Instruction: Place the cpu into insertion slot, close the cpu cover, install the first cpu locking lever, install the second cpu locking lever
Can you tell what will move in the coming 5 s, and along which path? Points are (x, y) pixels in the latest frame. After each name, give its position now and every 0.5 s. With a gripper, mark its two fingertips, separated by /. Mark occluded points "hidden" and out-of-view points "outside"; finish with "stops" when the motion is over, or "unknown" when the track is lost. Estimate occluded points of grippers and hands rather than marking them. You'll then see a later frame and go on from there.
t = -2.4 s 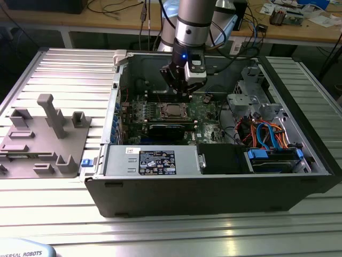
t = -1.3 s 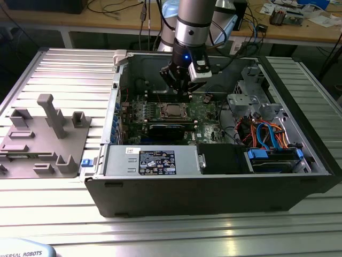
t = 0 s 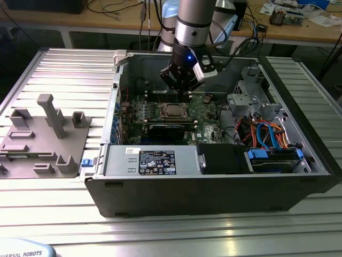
gripper: (180, 99)/(180, 99) (180, 99)/(180, 99) (180, 99)/(180, 99) (180, 99)/(180, 99) (180, 99)/(180, 99) (179, 99)/(179, 99) (177, 99)/(177, 99) (173, 99)/(173, 99) (169, 99)/(169, 99) (165, 99)/(165, 99) (160, 98)/(160, 98)

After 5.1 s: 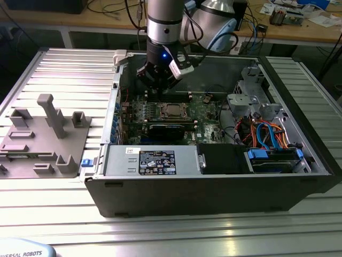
gripper: (160, 98)/(159, 98) (157, 97)/(157, 97) (155, 94)/(155, 94) (153, 92)/(153, 92) (151, 90)/(151, 90) (150, 88)/(150, 88) (151, 86)/(150, 86) (151, 86)/(151, 87) (152, 87)/(152, 87) stops

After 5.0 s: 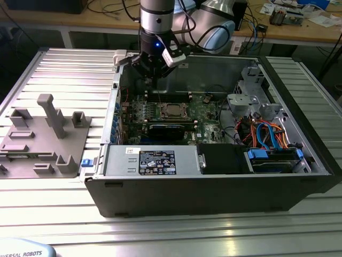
metal CPU locking lever: (159, 95) (160, 95) (160, 95) (160, 95) (164, 96) (167, 97) (171, 98) stops
gripper: (154, 87)/(154, 87) (155, 87)/(155, 87) (156, 87)/(156, 87) (157, 87)/(157, 87) (158, 87)/(158, 87) (160, 87)/(160, 87) (162, 88)/(162, 88) (165, 89)/(165, 89) (166, 92)/(166, 92) (166, 94)/(166, 94) (167, 95)/(167, 95)

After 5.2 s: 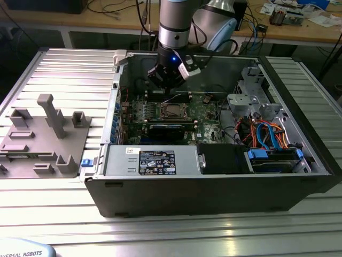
gripper: (167, 96)/(167, 96) (167, 97)/(167, 97) (167, 97)/(167, 97) (168, 98)/(168, 98) (170, 99)/(170, 99) (172, 100)/(171, 100) (174, 100)/(174, 100) (175, 101)/(175, 101) (176, 101)/(176, 101) (177, 102)/(177, 102) (180, 102)/(179, 102)

